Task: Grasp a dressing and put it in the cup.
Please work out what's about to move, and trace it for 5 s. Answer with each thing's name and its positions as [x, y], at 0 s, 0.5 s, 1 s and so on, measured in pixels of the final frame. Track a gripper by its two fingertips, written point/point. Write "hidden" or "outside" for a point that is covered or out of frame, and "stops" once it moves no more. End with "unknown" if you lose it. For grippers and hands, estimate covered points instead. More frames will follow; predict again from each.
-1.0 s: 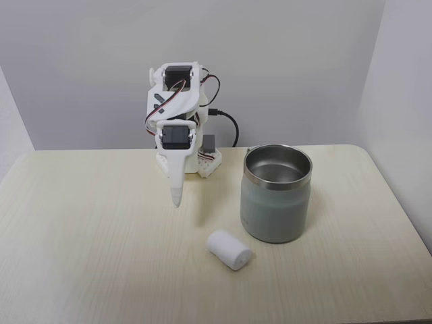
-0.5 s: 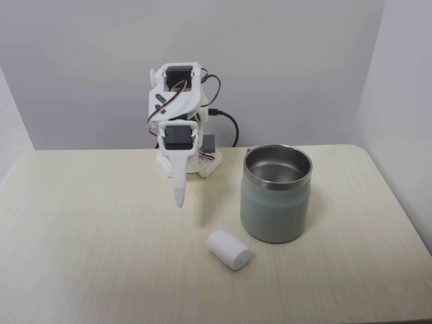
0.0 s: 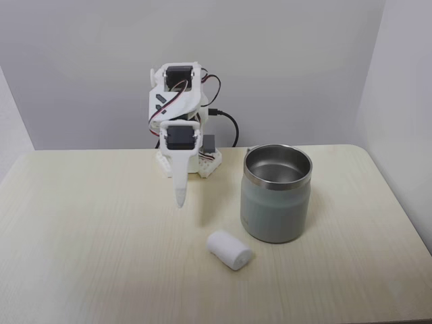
white gauze roll: [229, 250] [229, 250] [229, 250] [229, 250] [229, 250] [229, 250] [225, 249] [219, 248] [220, 227] [236, 174] [277, 124]
white robot gripper: [180, 205]/[180, 207] [163, 186]/[173, 186] [164, 195]/[200, 196] [178, 215]/[223, 212] [194, 236]/[242, 227] [209, 257]/[262, 243] [208, 265]/[247, 255] [210, 264]/[231, 260] [210, 241]/[233, 239] [226, 189]/[250, 186] [269, 138]/[292, 134]

